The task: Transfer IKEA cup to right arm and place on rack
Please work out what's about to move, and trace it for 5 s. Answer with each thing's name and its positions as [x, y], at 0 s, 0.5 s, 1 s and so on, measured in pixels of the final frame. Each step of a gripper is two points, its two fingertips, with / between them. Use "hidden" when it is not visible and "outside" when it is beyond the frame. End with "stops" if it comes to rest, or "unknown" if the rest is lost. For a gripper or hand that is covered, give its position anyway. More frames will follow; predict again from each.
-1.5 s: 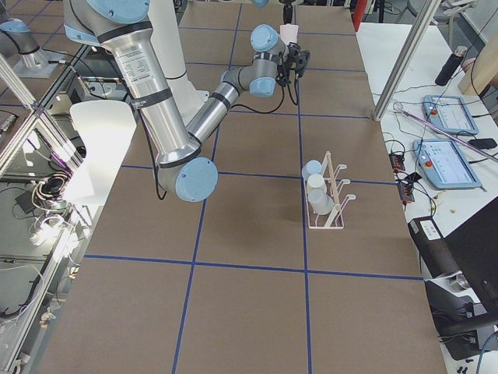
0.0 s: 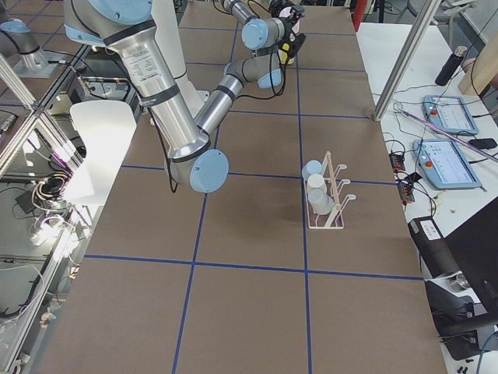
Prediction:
pink cup: [290, 19] [293, 22] [295, 24] [307, 42] [328, 77] [345, 110] [345, 141] [347, 156] [347, 160] [345, 163] [342, 166]
robot's left gripper: [285, 28]/[285, 27] [286, 28]/[286, 27] [286, 32]/[290, 24] [293, 31]/[302, 14] [298, 31]/[306, 16] [300, 35]/[308, 20] [300, 38]/[308, 23] stops
robot's right gripper: [302, 15]/[289, 36] [300, 16]/[287, 36] [298, 18]/[289, 33] [315, 33]/[305, 48] [337, 71]/[328, 88] [348, 112]/[344, 128] [351, 140]/[351, 154] [354, 148]/[353, 161] [353, 153]/[353, 166] [349, 157]/[349, 169] [345, 158]/[345, 171]

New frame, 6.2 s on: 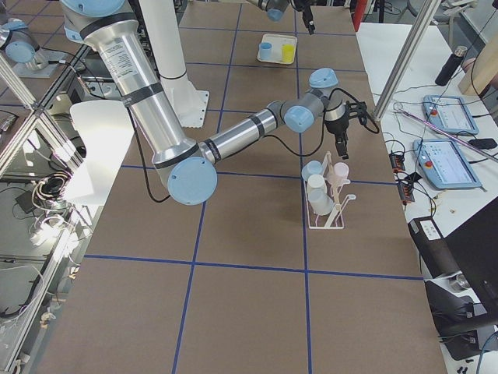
robot's left gripper: [311, 34]/[312, 30] [294, 32]/[293, 33] [276, 35]/[275, 38] [267, 37]/[266, 41] [264, 41]/[263, 45] [264, 45]/[263, 49] [264, 48]/[264, 48] [265, 41]/[265, 42] [269, 33]/[269, 33] [282, 40]/[282, 40] [291, 45]/[292, 45]
robot's right gripper: [345, 141]/[345, 158] [341, 137]/[342, 154] [335, 134]/[336, 152] [330, 131]/[331, 149] [330, 132]/[330, 149] [329, 132]/[330, 149] [329, 131]/[329, 149] [329, 131]/[329, 148] [327, 125]/[327, 143] [315, 99]/[311, 117] [307, 64]/[300, 85]

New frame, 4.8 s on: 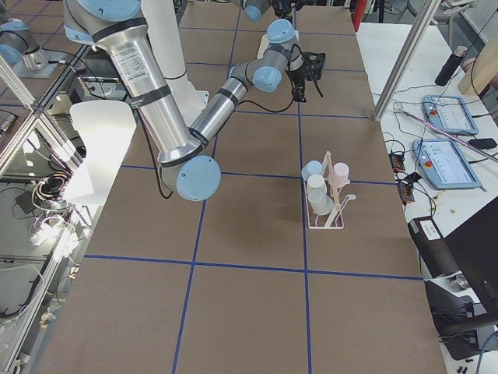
robot's left gripper: [287, 43]/[287, 43] [294, 45]/[294, 44] [294, 36]/[294, 35] [292, 32]/[292, 31] [291, 29]/[292, 29] [289, 30]/[289, 29] [287, 31]/[287, 30] stops
robot's right gripper: [310, 82]/[305, 101] [305, 47]/[297, 70] [303, 30]/[293, 54] [300, 22]/[290, 46] [301, 16]/[290, 40] [299, 15]/[289, 39] [298, 16]/[288, 40] [299, 18]/[289, 41] [300, 19]/[289, 42] stops

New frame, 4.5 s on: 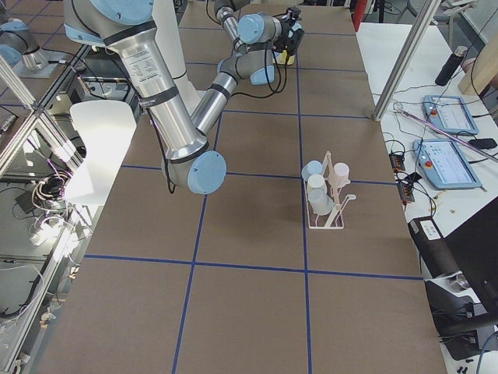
light blue cup: [296, 30] [296, 30] [297, 30] [304, 38] [323, 63] [347, 101] [352, 133] [357, 165] [357, 174] [354, 175] [352, 177]
robot's left gripper: [284, 34]/[284, 33] [285, 34]/[285, 33] [282, 38]/[289, 28] [280, 41]/[293, 22] [281, 42]/[293, 23] [284, 46]/[296, 27] [289, 52]/[299, 32] [292, 54]/[302, 34] stops
robot's right gripper: [299, 19]/[289, 42] [298, 22]/[290, 39] [297, 20]/[290, 38] [306, 24]/[298, 42] [324, 52]/[317, 71] [356, 102]/[352, 120] [362, 145]/[364, 161] [362, 166]/[364, 181] [359, 166]/[361, 181] [354, 169]/[356, 183] [353, 171]/[355, 185]

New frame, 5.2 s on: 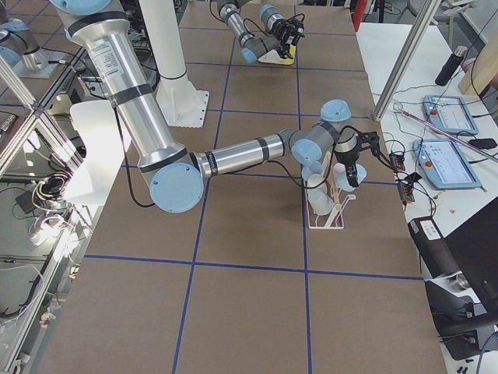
light blue cup: [351, 177] [350, 178] [350, 179] [349, 180] [348, 185] stops
robot's left gripper: [291, 56]/[302, 36] [291, 56]/[302, 36] [291, 56]/[301, 36] [291, 56]/[302, 36] [292, 56]/[302, 35] [294, 58]/[303, 38] [302, 53]/[306, 41] [312, 38]/[311, 38] [311, 30]/[307, 37] [303, 33]/[298, 41] [295, 36]/[291, 43]
robot's right gripper: [353, 172]/[355, 186] [354, 174]/[355, 188] [353, 174]/[354, 188] [350, 174]/[352, 188] [348, 173]/[350, 189] [349, 165]/[352, 183] [349, 147]/[351, 165] [340, 130]/[341, 148] [330, 127]/[330, 146] [325, 130]/[325, 149] [323, 131]/[323, 150]

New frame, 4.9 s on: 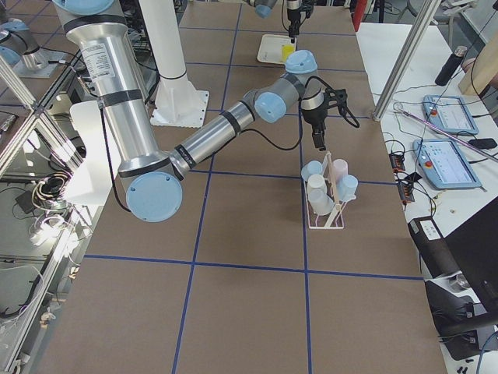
yellow cup: [288, 54] [288, 54] [288, 54] [287, 53] [286, 52] [287, 46] [289, 39] hidden hidden hidden [289, 30]
robot's left gripper: [297, 35]/[292, 42] [293, 37]/[289, 44] [291, 41]/[286, 48] [288, 45]/[285, 50] [286, 48]/[286, 48] [287, 40]/[287, 40] [291, 33]/[291, 33] [289, 42]/[289, 42] [289, 53]/[290, 53] [288, 46]/[289, 46] [285, 38]/[285, 38]
robot's right gripper: [323, 130]/[323, 149] [323, 131]/[323, 150] [322, 132]/[323, 151] [322, 133]/[322, 152] [322, 133]/[322, 152] [323, 131]/[323, 150] [321, 127]/[321, 146] [316, 105]/[312, 124] [314, 76]/[307, 97] [308, 49]/[297, 71] [301, 35]/[290, 57]

